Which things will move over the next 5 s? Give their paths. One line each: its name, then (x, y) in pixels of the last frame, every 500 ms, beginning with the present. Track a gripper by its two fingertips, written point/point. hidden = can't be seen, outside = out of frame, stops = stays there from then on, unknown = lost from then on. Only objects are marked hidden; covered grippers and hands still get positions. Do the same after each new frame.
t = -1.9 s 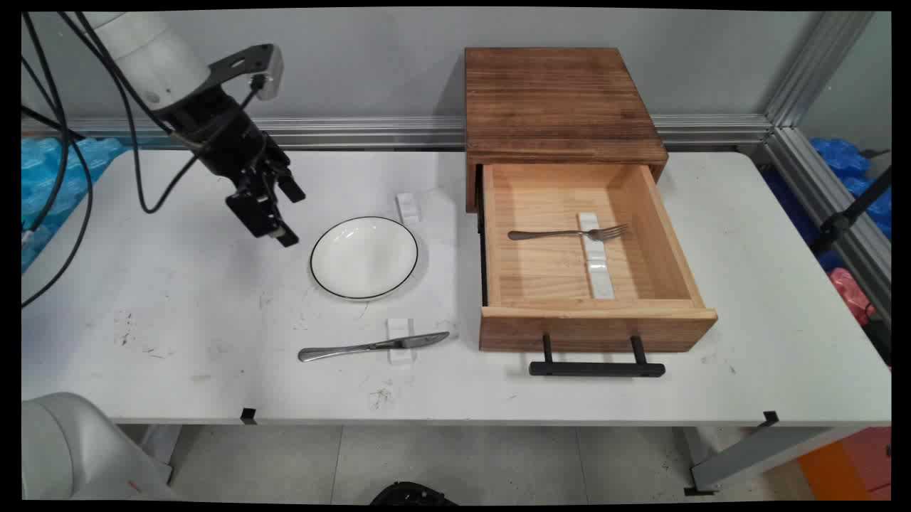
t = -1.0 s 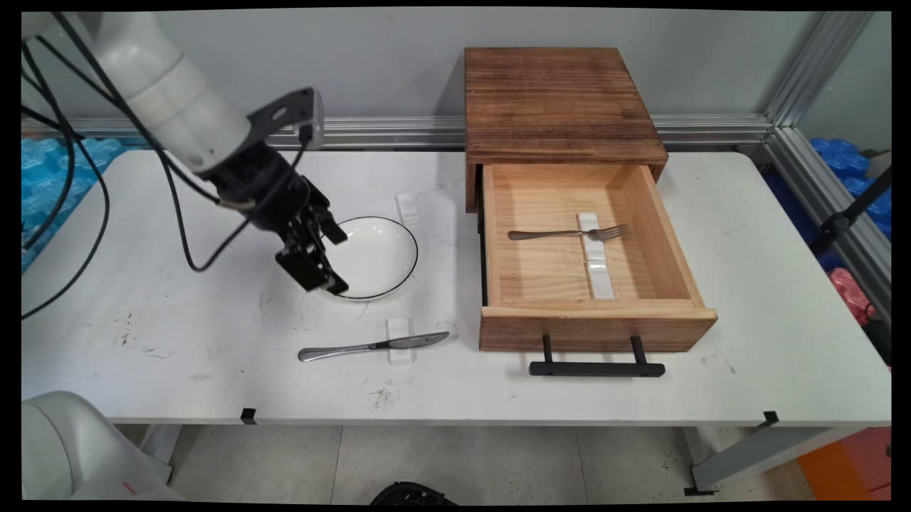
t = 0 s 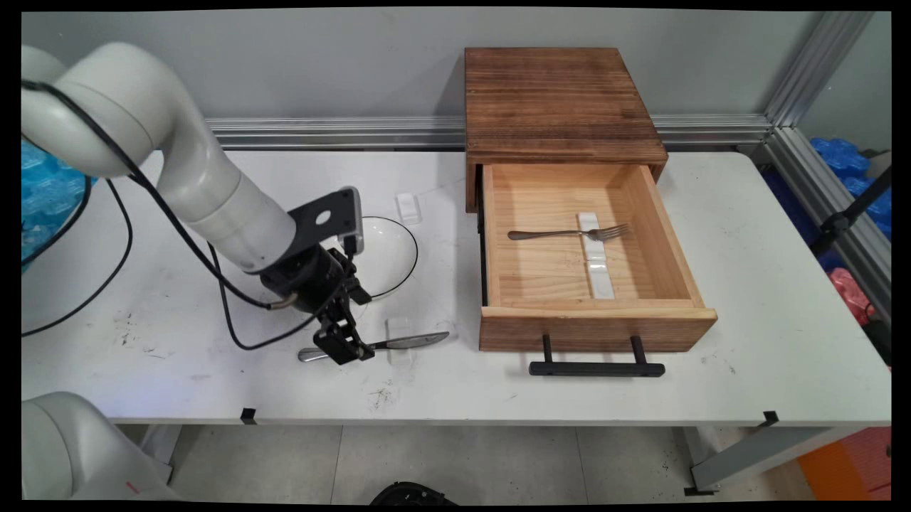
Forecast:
silver table knife: (374, 346) (374, 346) (374, 346) (374, 346) (374, 346) (374, 346) (372, 341) (369, 336) (366, 329) (359, 310) (369, 275)
black robot gripper: (367, 356)/(364, 299) (365, 361)/(363, 305) (363, 367)/(362, 310) (363, 371)/(363, 314) (366, 372)/(366, 317) (372, 356)/(372, 335) (371, 349)/(371, 334) (368, 343)/(368, 331) (365, 336)/(365, 326) (358, 317)/(358, 306) (367, 283)/(367, 272)

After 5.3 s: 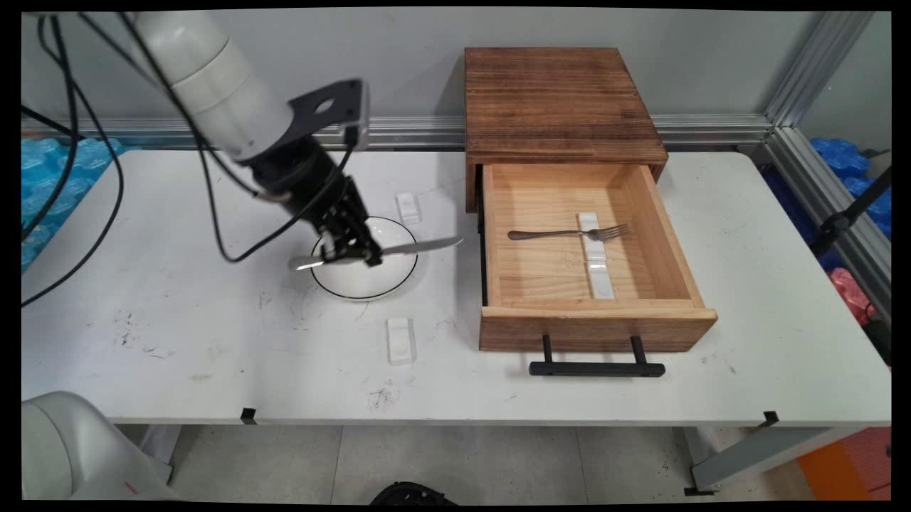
silver table knife: (376, 252) (430, 208) (487, 191) (523, 199) (560, 208) (589, 218) (590, 233) (591, 246) (591, 253) (590, 261) (589, 267)
black robot gripper: (374, 260)/(374, 249) (428, 217)/(427, 207) (483, 201)/(481, 189) (520, 209)/(518, 198) (557, 218)/(555, 206) (587, 228)/(585, 216) (587, 242)/(586, 232) (588, 254)/(587, 244) (588, 262)/(587, 252) (588, 269)/(586, 259) (587, 275)/(585, 265)

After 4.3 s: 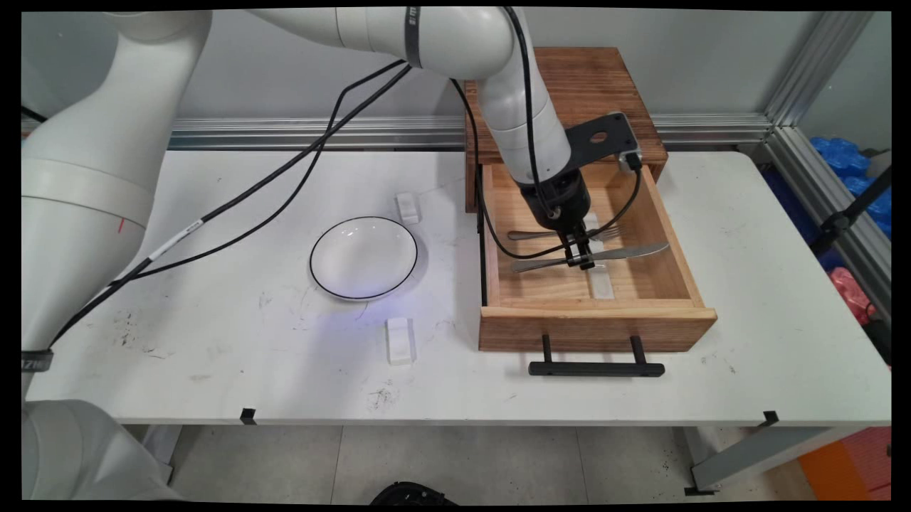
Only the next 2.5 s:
silver table knife: (591, 257) (589, 264) (588, 271) stops

